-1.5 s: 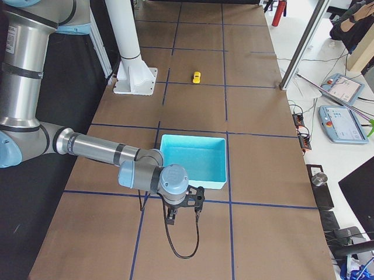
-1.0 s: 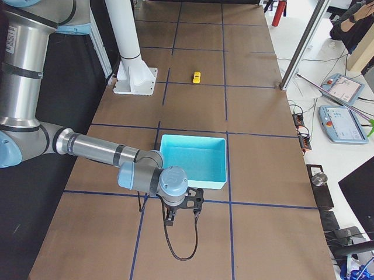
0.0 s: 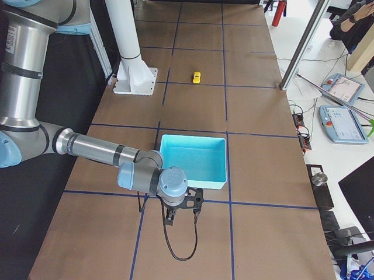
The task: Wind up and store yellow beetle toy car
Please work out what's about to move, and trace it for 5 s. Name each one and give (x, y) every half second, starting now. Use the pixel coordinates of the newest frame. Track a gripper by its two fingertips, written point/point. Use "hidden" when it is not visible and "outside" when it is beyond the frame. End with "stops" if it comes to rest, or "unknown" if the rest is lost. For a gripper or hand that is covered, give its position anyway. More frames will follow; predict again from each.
robot's left gripper: outside outside outside/(209, 2) (218, 17)/(209, 20) (214, 38)/(203, 40) (206, 53)/(194, 54) (205, 61)/(192, 60) (202, 66)/(189, 65) (202, 71)/(189, 70) (200, 74)/(188, 73) (201, 75)/(189, 74)

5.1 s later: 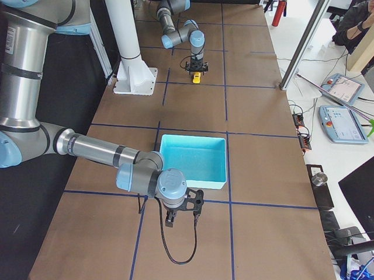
robot's left gripper: (202, 75)/(190, 74) (202, 76)/(189, 75) (201, 77)/(189, 76) (200, 77)/(189, 76) (200, 78)/(190, 77) (198, 78)/(193, 78) (199, 79)/(193, 79) (199, 82)/(193, 82) stops
robot's right gripper: (176, 198)/(171, 220) (176, 198)/(171, 220) (175, 198)/(171, 220) (177, 197)/(173, 218) (184, 193)/(182, 215) (187, 194)/(186, 216) (186, 195)/(185, 217) stops

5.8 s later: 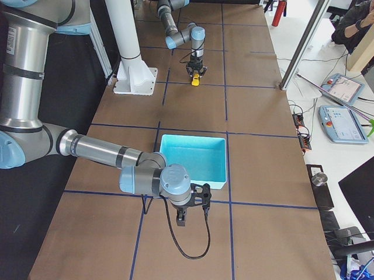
yellow beetle toy car: (196, 80) (195, 79) (192, 100) (188, 122) (187, 130) (186, 135) (186, 135) (186, 135) (186, 135) hidden hidden
robot's left gripper: (198, 81)/(192, 80) (199, 77)/(191, 76) (202, 65)/(190, 64) (204, 54)/(192, 53) (205, 44)/(194, 44) (209, 24)/(199, 26) (211, 1)/(203, 5) outside outside stops
robot's right gripper: (184, 197)/(183, 219) (184, 197)/(183, 219) (184, 197)/(183, 219) (184, 197)/(183, 219) (184, 197)/(183, 219) (185, 197)/(183, 219) (189, 199)/(189, 221) (189, 211)/(191, 234) (195, 197)/(197, 219) (215, 169)/(216, 191) (217, 136)/(219, 155)

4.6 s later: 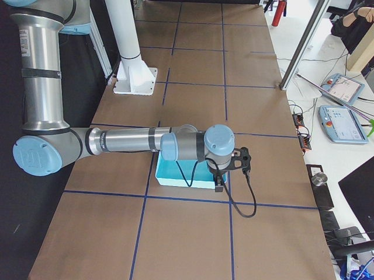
robot's right gripper: (218, 161)/(219, 182) (216, 128)/(220, 145) (211, 103)/(219, 117) (204, 101)/(215, 113) (194, 105)/(208, 113) (187, 113)/(202, 115) (184, 119)/(200, 119) (182, 124)/(198, 123) (180, 128)/(195, 128) (178, 131)/(193, 131) (178, 134)/(193, 135)

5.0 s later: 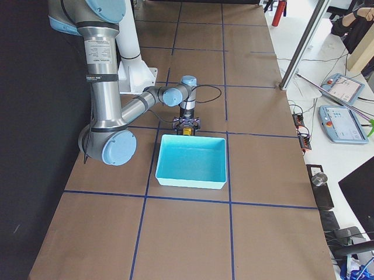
yellow beetle toy car: (186, 135) (186, 135) (189, 128) (193, 124) (196, 128) (194, 142) (191, 156) (188, 163) (185, 162) stops
robot's right gripper: (178, 134)/(193, 135) (180, 136)/(191, 136) (183, 134)/(191, 134) (190, 121)/(198, 121) (191, 133)/(200, 133) (186, 154)/(195, 154) (185, 162)/(194, 163) (182, 162)/(191, 162) (179, 160)/(190, 160) (179, 156)/(196, 157) (191, 161)/(210, 167)

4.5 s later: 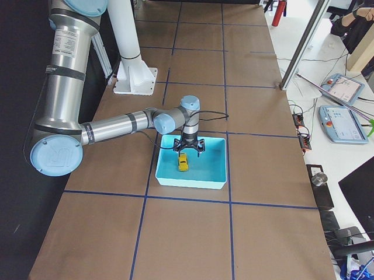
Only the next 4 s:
robot's right gripper: (178, 156)/(195, 156) (191, 161)/(209, 166) (196, 166)/(211, 180) (194, 167)/(194, 187) (194, 172)/(191, 192) (190, 180)/(189, 202) (188, 184)/(186, 206) stops

